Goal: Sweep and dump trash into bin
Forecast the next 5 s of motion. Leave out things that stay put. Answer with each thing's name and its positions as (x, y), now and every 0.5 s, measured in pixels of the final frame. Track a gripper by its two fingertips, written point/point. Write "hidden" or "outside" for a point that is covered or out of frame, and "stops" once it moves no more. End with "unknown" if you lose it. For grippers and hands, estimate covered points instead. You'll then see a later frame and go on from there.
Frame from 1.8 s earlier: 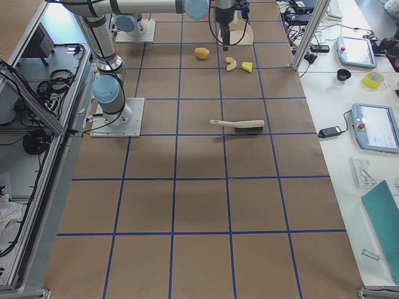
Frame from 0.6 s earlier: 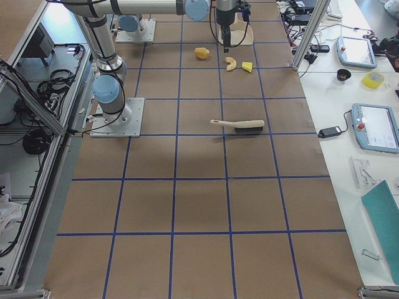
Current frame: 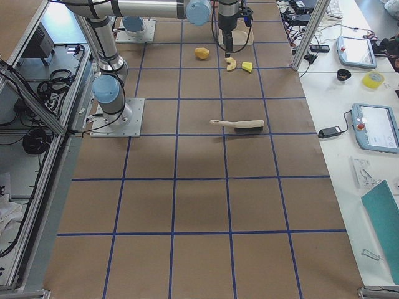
robot's left gripper: outside outside outside (223, 1)/(236, 2) (226, 7)/(238, 7) (228, 11)/(239, 12) (230, 12)/(240, 12) (230, 13)/(239, 14) (232, 15)/(237, 15) (234, 13)/(239, 13) (236, 11)/(241, 11)
robot's right gripper: (226, 45)/(228, 57) (225, 57)/(228, 70) (222, 68)/(224, 82) (222, 76)/(225, 89) (219, 85)/(221, 100) (223, 106)/(227, 120) (222, 113)/(224, 127) (219, 115)/(220, 129) (216, 118)/(216, 131) stops

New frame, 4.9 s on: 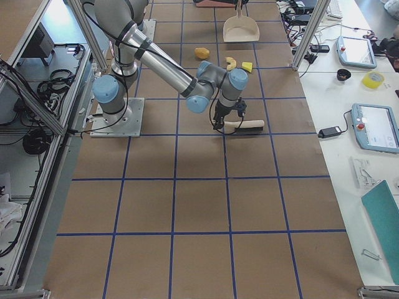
beige hand brush: (242, 126) (242, 126) (242, 126) (242, 125) (244, 121) (246, 117) (247, 106) (247, 84) (243, 70) (236, 66) (233, 61)
beige dustpan: (241, 27) (241, 31) (242, 34) (242, 37) (240, 39) (237, 41) (236, 43) (237, 44) (239, 45) (240, 46) (241, 50)
yellow sponge piece: (247, 67) (247, 67) (247, 67) (247, 67) (247, 67) (247, 67) (247, 67) (247, 67) (246, 65) (245, 61) (246, 58)
robot's left gripper: (236, 10)/(240, 10) (237, 13)/(241, 13) (237, 15)/(242, 15) (237, 18)/(241, 17) (233, 21)/(238, 21) (232, 22)/(237, 22) (232, 23)/(236, 23) (232, 25)/(236, 25) (232, 26)/(237, 26) (233, 26)/(237, 26) (234, 29)/(239, 29)
robot's right gripper: (215, 121)/(215, 129) (217, 121)/(217, 129) (219, 122)/(219, 129) (220, 121)/(220, 128) (221, 122)/(221, 127) (222, 120)/(222, 124) (228, 102)/(228, 106) (229, 79)/(230, 82) (224, 70)/(224, 73) (217, 65)/(217, 68) (212, 57)/(211, 60)

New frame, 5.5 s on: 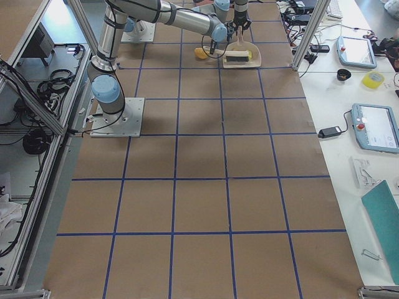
beige hand brush: (231, 55) (232, 51) (232, 49) (229, 50) (222, 53) (214, 53) (208, 54) (203, 57) (198, 56) (196, 54) (199, 50)
beige dustpan: (241, 53) (242, 54) (242, 52) (238, 44) (229, 33) (219, 27) (211, 27) (208, 34) (207, 39) (207, 42) (208, 46)
curved croissant piece: (231, 59) (232, 59) (232, 56) (229, 46) (219, 35) hidden hidden (199, 39) (199, 41) (199, 44) (200, 48)
yellow sponge piece: (247, 56) (247, 57) (245, 55) (241, 45) (232, 34) (221, 28) (214, 28) (211, 35) (211, 40) (211, 43) (213, 46)
robot's left gripper: (237, 35)/(242, 35) (237, 39)/(242, 39) (238, 36)/(243, 36) (233, 28)/(238, 28) (225, 12)/(230, 13) (215, 2)/(220, 3) (208, 10)/(212, 11) (206, 17)/(211, 17) (206, 20)/(210, 20) (205, 23)/(210, 24) (207, 28)/(212, 28)
robot's right gripper: (212, 51)/(211, 54) (215, 49)/(214, 52) (213, 46)/(212, 49) (210, 48)/(209, 51) (202, 50)/(201, 52) (193, 51)/(193, 53) (189, 49)/(188, 51) (184, 52)/(183, 54) (178, 52)/(177, 54) (179, 48)/(178, 51) (182, 42)/(181, 45)

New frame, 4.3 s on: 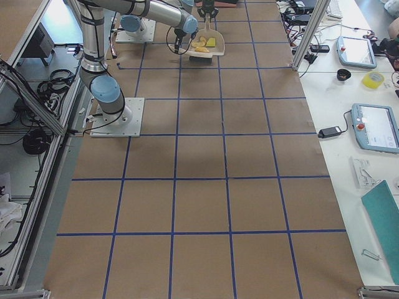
beige hand brush: (195, 55) (198, 51) (202, 47) (207, 48) (212, 51) (219, 57) (231, 73) (244, 91) (255, 109) (257, 118) (248, 120)
beige dustpan: (207, 41) (208, 44) (209, 48) (212, 45) (216, 40) (219, 34) (221, 21) (220, 10) (219, 1) hidden hidden
orange bread lump: (201, 51) (206, 52) (211, 53) (214, 50) (217, 46) (219, 43) hidden hidden (224, 1) hidden hidden
curved croissant piece: (199, 42) (200, 47) (201, 51) (202, 49) (205, 45) (206, 42) hidden hidden (213, 0) hidden hidden
yellow sponge piece: (211, 42) (212, 45) (213, 48) (216, 46) (219, 42) (221, 39) hidden hidden hidden hidden hidden
robot's left gripper: (206, 22)/(210, 23) (206, 26)/(211, 26) (210, 30)/(215, 30) (211, 32)/(216, 33) (214, 30)/(219, 30) (217, 22)/(222, 23) (221, 7)/(225, 7) outside outside outside outside
robot's right gripper: (177, 50)/(176, 53) (182, 43)/(181, 46) (183, 43)/(182, 45) (186, 44)/(186, 47) (191, 47)/(190, 50) (197, 54)/(197, 57) (210, 71)/(210, 74) (224, 86)/(225, 89) (234, 109)/(234, 112) (235, 116)/(235, 120) (227, 116)/(227, 120)

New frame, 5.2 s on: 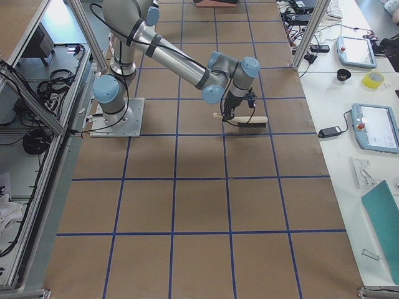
robot's right gripper: (223, 118)/(224, 122) (219, 121)/(219, 125) (217, 121)/(217, 125) (218, 122)/(218, 126) (220, 121)/(221, 127) (219, 119)/(220, 128) (225, 114)/(226, 126) (230, 97)/(232, 111) (231, 75)/(232, 88) (227, 57)/(230, 69) (225, 50)/(227, 63)

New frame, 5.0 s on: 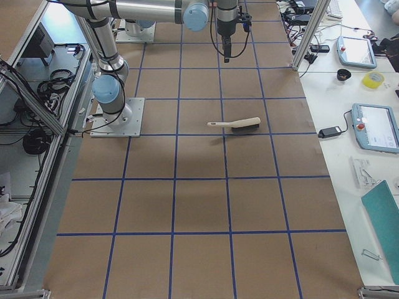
beige dustpan: hidden hidden hidden hidden (243, 18) (242, 25) (239, 28) (237, 30) stops
robot's left gripper: outside outside outside outside (239, 1)/(244, 1) (238, 7)/(243, 7) (236, 8)/(241, 9) (234, 11)/(238, 11) (232, 13)/(237, 13) (231, 11)/(238, 12) (231, 8)/(242, 7)

